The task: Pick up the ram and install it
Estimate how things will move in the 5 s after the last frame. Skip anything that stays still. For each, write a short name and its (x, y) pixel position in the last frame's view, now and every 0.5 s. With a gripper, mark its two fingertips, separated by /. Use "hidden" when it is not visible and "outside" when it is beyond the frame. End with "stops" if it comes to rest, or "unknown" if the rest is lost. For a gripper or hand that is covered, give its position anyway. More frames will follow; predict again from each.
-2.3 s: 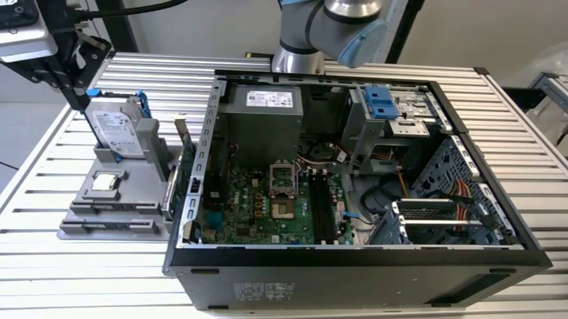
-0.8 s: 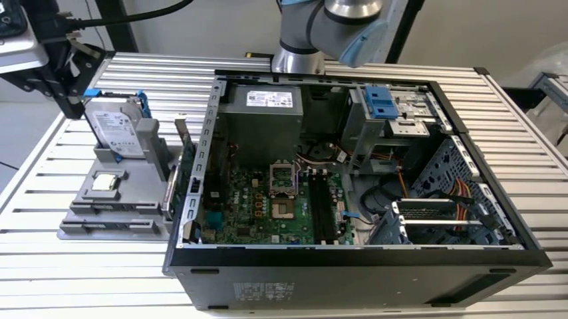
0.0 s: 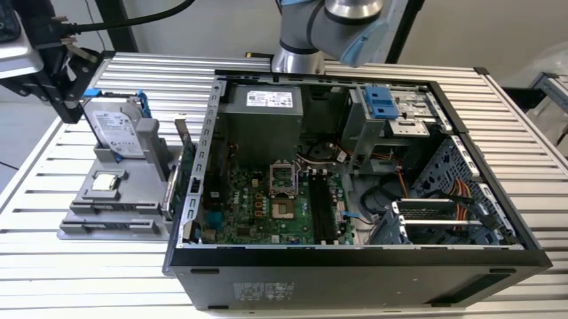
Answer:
gripper: (74, 118)/(74, 118) (72, 122)/(72, 122) (69, 126)/(69, 126) (67, 130)/(67, 130) (65, 132)/(65, 132) (64, 135)/(64, 135) stops

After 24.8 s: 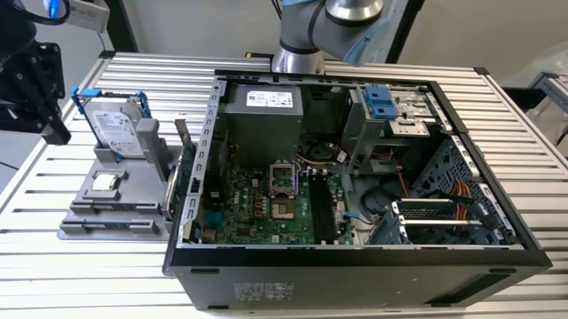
gripper: (60, 139)/(60, 139) (60, 139)/(60, 139) (61, 139)/(61, 139) (61, 140)/(61, 140) (61, 140)/(61, 140) (69, 107)/(39, 162) (69, 107)/(39, 162) (70, 108)/(39, 163) (71, 109)/(40, 164) stops

